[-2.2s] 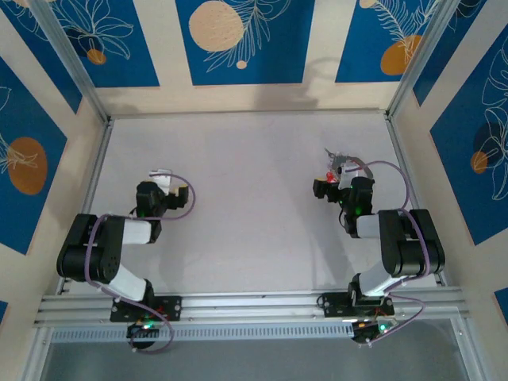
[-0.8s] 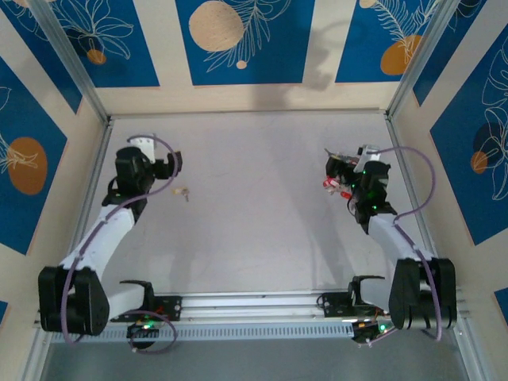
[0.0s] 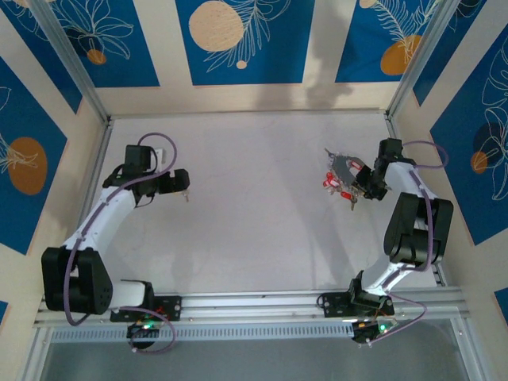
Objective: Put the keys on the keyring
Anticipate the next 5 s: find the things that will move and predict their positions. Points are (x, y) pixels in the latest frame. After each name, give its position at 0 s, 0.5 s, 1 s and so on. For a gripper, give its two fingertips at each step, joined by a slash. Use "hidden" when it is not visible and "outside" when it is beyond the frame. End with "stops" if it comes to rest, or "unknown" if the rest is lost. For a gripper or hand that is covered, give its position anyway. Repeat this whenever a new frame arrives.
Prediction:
metal key organizer ring with tagged keys: (350, 175) (349, 175) (347, 174) (345, 173) (341, 175) (330, 183) (319, 192) stops
robot's left gripper: (157, 184)/(184, 180) (161, 185)/(186, 180) (162, 188)/(187, 182) (162, 189)/(187, 183) (161, 187)/(187, 181) (159, 185)/(184, 179) (159, 186)/(185, 180) (166, 187)/(190, 181) stops
robot's right gripper: (357, 187)/(363, 191) (350, 192)/(357, 197) (319, 189)/(329, 194) (279, 179)/(292, 183) (347, 171)/(360, 180) (334, 176)/(347, 184) (300, 195)/(312, 202) (308, 200)/(315, 203) (305, 209)/(309, 210) (303, 207)/(309, 208) (312, 206)/(315, 207)

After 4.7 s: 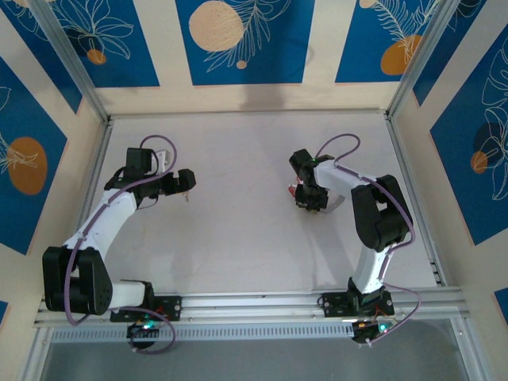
metal key organizer ring with tagged keys: (319, 192) (319, 192) (319, 191) (311, 194) (302, 198) (299, 202) (298, 205) stops
robot's left gripper: (168, 186)/(192, 180) (168, 186)/(192, 180) (168, 186)/(192, 180) (180, 179)/(200, 177) (249, 184)/(256, 210) (284, 188)/(284, 214) (296, 196)/(295, 220) (295, 198)/(295, 212) (299, 205)/(299, 210) (299, 205)/(299, 206) (296, 208)/(295, 210)
robot's right gripper: (308, 207)/(313, 208) (313, 206)/(315, 206) (314, 203)/(315, 203) (303, 197)/(303, 197) (301, 205)/(301, 205) (300, 207)/(300, 207) (301, 207)/(301, 207) (302, 208)/(302, 208) (303, 206)/(303, 206) (305, 202)/(313, 199) (315, 213)/(320, 197)

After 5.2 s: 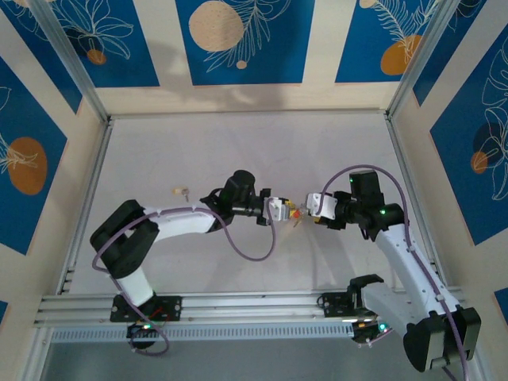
metal key organizer ring with tagged keys: (298, 210) (291, 203) (273, 205) (259, 207) (260, 206) (260, 197) (265, 192) (270, 194) (275, 206) (279, 211) (277, 215)
robot's left gripper: (294, 209)/(294, 211) (279, 195)/(278, 213) (245, 201)/(245, 224) (242, 203)/(241, 223) (230, 198)/(231, 221) (241, 192)/(244, 217) (237, 179)/(244, 204) (243, 168)/(252, 193) (242, 171)/(248, 189) (242, 180)/(247, 204) (246, 181)/(250, 204)
robot's right gripper: (314, 214)/(316, 202) (306, 202)/(306, 201) (280, 206)/(280, 205) (269, 201)/(268, 200) (273, 203)/(273, 202) (274, 193)/(274, 192) (277, 189)/(277, 188) (280, 191)/(280, 190) (285, 201)/(285, 201) (286, 206)/(287, 206) (282, 212)/(282, 212)

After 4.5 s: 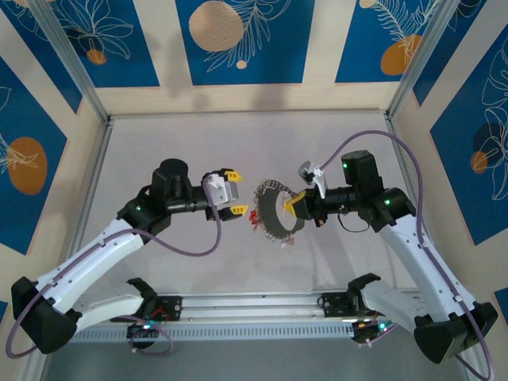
metal key organizer ring with tagged keys: (279, 211) (277, 215) (275, 219) (273, 223) (272, 224) (271, 226) (273, 235) (274, 241) (273, 239) (275, 227) (278, 214)
robot's left gripper: (242, 180)/(247, 204) (246, 181)/(250, 204) (247, 175)/(252, 196) (244, 191)/(244, 212) (245, 196)/(244, 207) (249, 180)/(252, 198) (246, 180)/(248, 198) (238, 192)/(239, 209) (239, 197)/(239, 215) (236, 214)/(238, 228) (244, 223)/(245, 235)
robot's right gripper: (286, 206)/(287, 206) (282, 212)/(282, 212) (280, 214)/(281, 214) (280, 216)/(280, 216) (279, 217)/(280, 217) (277, 217)/(278, 217) (279, 222)/(279, 222) (282, 235)/(282, 234) (281, 234)/(281, 233) (284, 221)/(284, 220) (285, 212)/(285, 212)

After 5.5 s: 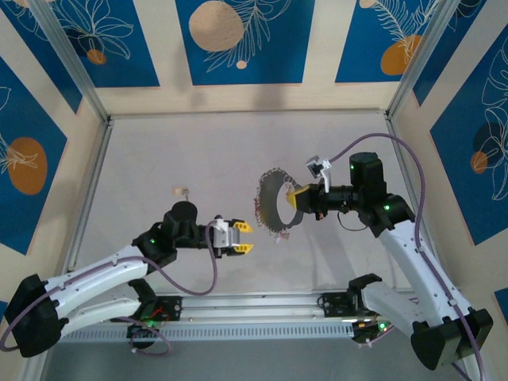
metal key organizer ring with tagged keys: (280, 202) (286, 190) (286, 187) (287, 186) (288, 183) stops
robot's left gripper: (252, 232)/(252, 245) (266, 235)/(266, 241) (272, 228)/(273, 236) (275, 216)/(277, 226) (276, 213)/(278, 223) (277, 212)/(279, 218) (277, 210)/(278, 215) (276, 209)/(277, 212) (275, 210)/(275, 210) (274, 212)/(276, 218) (275, 213)/(277, 222)
robot's right gripper: (288, 198)/(288, 197) (295, 187)/(295, 187) (295, 184)/(296, 184) (297, 184)/(297, 183) (298, 182)/(298, 182) (298, 182)/(299, 181) (298, 182)/(299, 181) (298, 182)/(299, 182) (298, 185)/(299, 185) (302, 181)/(302, 181) (302, 181)/(302, 181)

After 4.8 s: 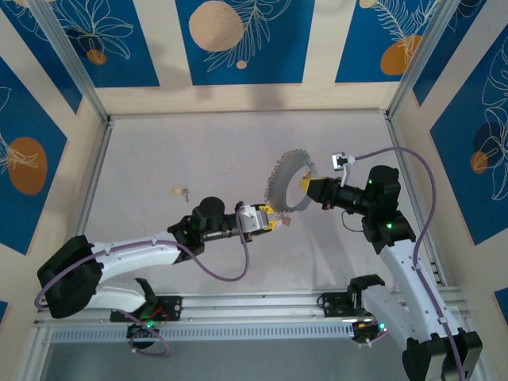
metal key organizer ring with tagged keys: (290, 183) (291, 182) (290, 182) (290, 182) (287, 189) (279, 200) (273, 202) (255, 210) (253, 210) stops
robot's left gripper: (274, 213)/(276, 221) (275, 212)/(277, 221) (274, 208)/(277, 215) (277, 211)/(277, 211) (268, 215)/(268, 215) (256, 220)/(256, 220) (251, 206)/(251, 206) (246, 194)/(246, 194) (245, 194)/(245, 194) (245, 199)/(245, 199) (247, 199)/(247, 199)
robot's right gripper: (302, 181)/(302, 181) (301, 181)/(302, 181) (301, 181)/(301, 181) (302, 180)/(302, 180) (299, 187)/(299, 187) (290, 200)/(290, 201) (284, 204)/(287, 209) (291, 200)/(297, 206) (276, 208)/(281, 204) (254, 207)/(255, 196) (252, 203)/(253, 196)

